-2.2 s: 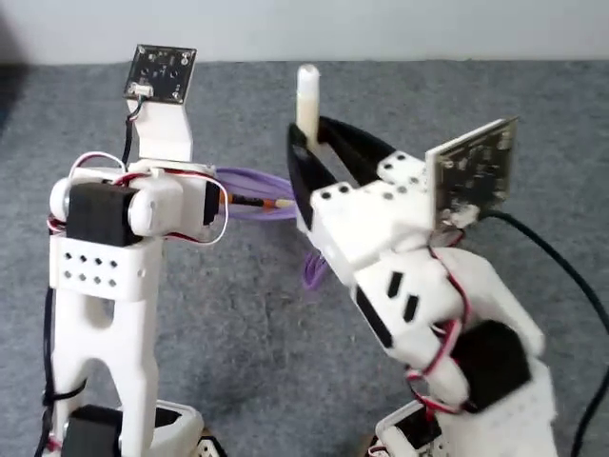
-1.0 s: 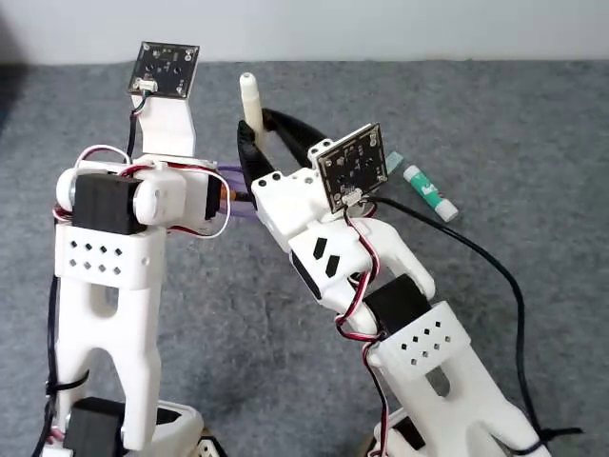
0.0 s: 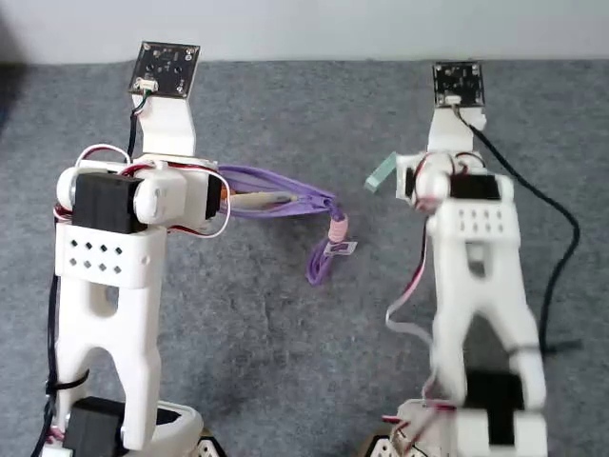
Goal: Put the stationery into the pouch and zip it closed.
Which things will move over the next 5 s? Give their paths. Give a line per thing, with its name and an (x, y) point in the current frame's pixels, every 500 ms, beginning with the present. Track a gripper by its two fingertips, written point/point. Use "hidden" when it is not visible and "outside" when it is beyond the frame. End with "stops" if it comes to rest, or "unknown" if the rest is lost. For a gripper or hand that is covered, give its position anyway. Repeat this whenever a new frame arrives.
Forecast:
green and white glue stick: hidden (431, 193) hidden (424, 198) (442, 171) (390, 175) (300, 152) (255, 145) (268, 169) (272, 193) (268, 199)
right gripper: (424, 173)/(459, 171) (417, 188)/(445, 178) (419, 198)/(442, 184) (422, 202)/(438, 190) (437, 175)/(454, 166) (387, 190)/(409, 185) (284, 158)/(314, 155) (241, 148)/(268, 140) (247, 174)/(287, 156) (299, 135)/(327, 131) (365, 147)/(396, 151)

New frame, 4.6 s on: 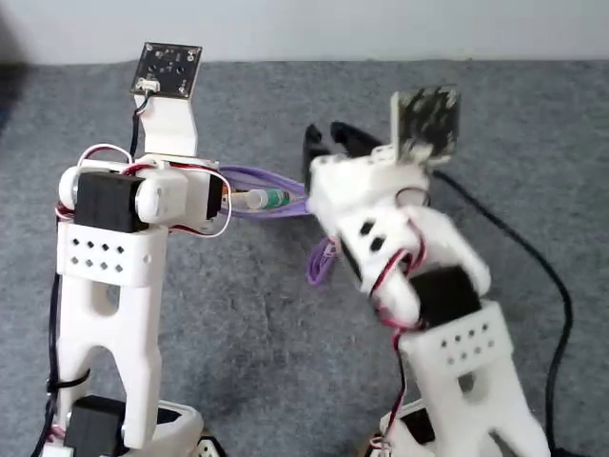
mint green rectangular eraser: hidden (383, 170) (383, 170) hidden hidden hidden hidden (360, 173) (296, 163) (249, 161) (249, 169)
right gripper: (311, 126)/(334, 124) (379, 152)/(411, 158) (371, 161)/(399, 169) (374, 166)/(395, 175) (384, 169)/(400, 177) (391, 173)/(405, 179) (373, 181)/(390, 182) (356, 189)/(375, 185) (285, 178)/(309, 174) (239, 176)/(263, 167) (246, 182)/(268, 168)

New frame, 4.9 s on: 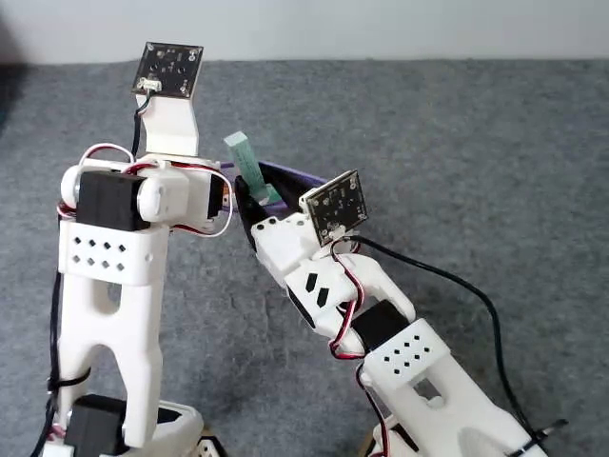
mint green rectangular eraser: (246, 166) (260, 181) (274, 197) (277, 200) stops
right gripper: (238, 177)/(260, 163) (277, 204)/(301, 191) (316, 231)/(343, 219) (331, 235)/(360, 225) (329, 232)/(362, 221) (320, 230)/(355, 218) (323, 222)/(359, 211) (331, 214)/(366, 204) (331, 216)/(365, 206) (329, 220)/(360, 207) (327, 219)/(357, 206)

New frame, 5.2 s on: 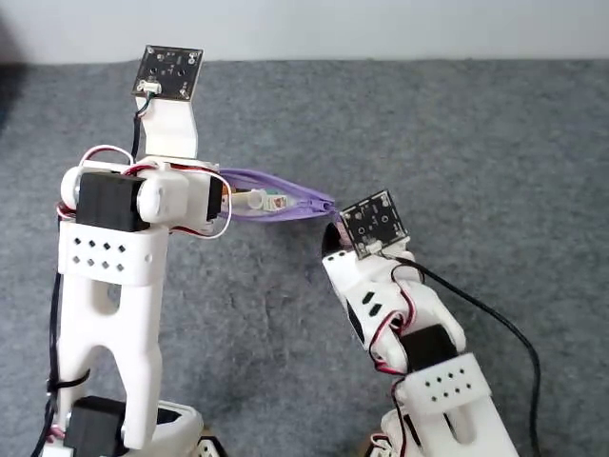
purple-trimmed mesh zipper pouch: (264, 198) (264, 198) (264, 198) (262, 199) (262, 199) (258, 201) (258, 228) (274, 232) (269, 181) (270, 169) (287, 189)
cream pen: (257, 201) (257, 201) (257, 201) (257, 201) (257, 201) hidden hidden (264, 259) (260, 213) (261, 193) (282, 205)
green and white glue stick: (266, 200) (266, 200) (266, 200) (266, 200) (266, 200) hidden hidden (281, 242) (284, 198) (279, 179) (291, 195)
mint green rectangular eraser: (276, 202) (276, 202) (276, 202) (275, 203) (274, 204) hidden hidden (289, 241) hidden hidden hidden
orange and black pen: (251, 198) (251, 198) (251, 198) (251, 198) (251, 198) hidden hidden (259, 263) (253, 212) (255, 198) (276, 223)
left gripper: (188, 189)/(192, 197) (188, 189)/(192, 197) (188, 189)/(192, 197) (188, 189)/(192, 197) (187, 189)/(193, 197) (174, 187)/(202, 192) (168, 186)/(226, 196) (165, 198)/(229, 211) (164, 195)/(221, 202) (180, 186)/(234, 194) (203, 184)/(255, 195)
right gripper: (331, 224)/(361, 209) (332, 227)/(362, 215) (332, 229)/(360, 214) (326, 228)/(348, 215) (323, 228)/(342, 216) (327, 206)/(348, 193) (334, 183)/(355, 169) (330, 140)/(353, 126) (314, 87)/(338, 72) (306, 70)/(330, 55) (304, 77)/(328, 60)

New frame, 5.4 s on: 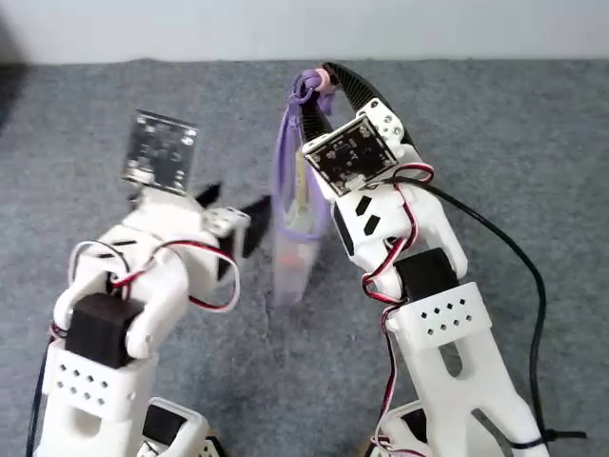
purple-trimmed mesh zipper pouch: (300, 205) (300, 202) (309, 221) (321, 237) (331, 236) (332, 231) (307, 226) (274, 219) (266, 217) stops
cream pen: (298, 214) hidden hidden (343, 235) hidden hidden hidden hidden hidden hidden hidden
orange and black pen: (293, 243) hidden hidden (344, 247) (344, 241) (344, 236) hidden (278, 225) stops
left gripper: (222, 183)/(271, 195) (262, 187)/(315, 202) (259, 205)/(310, 220) (249, 217)/(298, 247) (275, 229)/(312, 252) (301, 234)/(324, 246) (290, 214)/(300, 221) (267, 194)/(277, 200) (261, 189)/(271, 195) stops
right gripper: (304, 82)/(326, 65) (319, 132)/(339, 113) (336, 176)/(357, 158) (331, 207)/(352, 187) (331, 210)/(352, 190) (335, 203)/(355, 185) (347, 185)/(369, 171) (383, 183)/(394, 179) (368, 187)/(377, 184) (326, 229)/(351, 213) (284, 222)/(312, 199)

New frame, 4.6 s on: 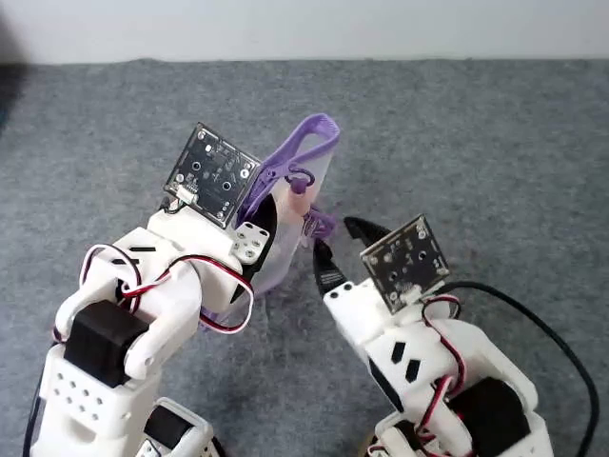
purple-trimmed mesh zipper pouch: (266, 217) (266, 217) (265, 217) (268, 219) (257, 240) (267, 228) (270, 233) (273, 237) (274, 239) (291, 244) (316, 251)
orange and black pen: (278, 227) (276, 227) (274, 227) (280, 230) (267, 256) (270, 253) (272, 260) (273, 265) (274, 267) (291, 276) (316, 288)
left gripper: (261, 189)/(271, 194) (261, 189)/(271, 194) (258, 188)/(268, 193) (265, 190)/(275, 196) (270, 188)/(281, 192) (267, 189)/(277, 194) (268, 192)/(279, 198) (269, 196)/(280, 201) (263, 197)/(280, 204) (248, 191)/(280, 203) (240, 186)/(281, 202)
right gripper: (317, 240)/(345, 220) (276, 217)/(304, 193) (272, 211)/(292, 197) (322, 179)/(343, 159) (351, 165)/(370, 148) (375, 173)/(394, 157) (391, 176)/(412, 159) (402, 177)/(424, 160) (403, 177)/(425, 160) (410, 188)/(436, 174) (419, 205)/(451, 195)

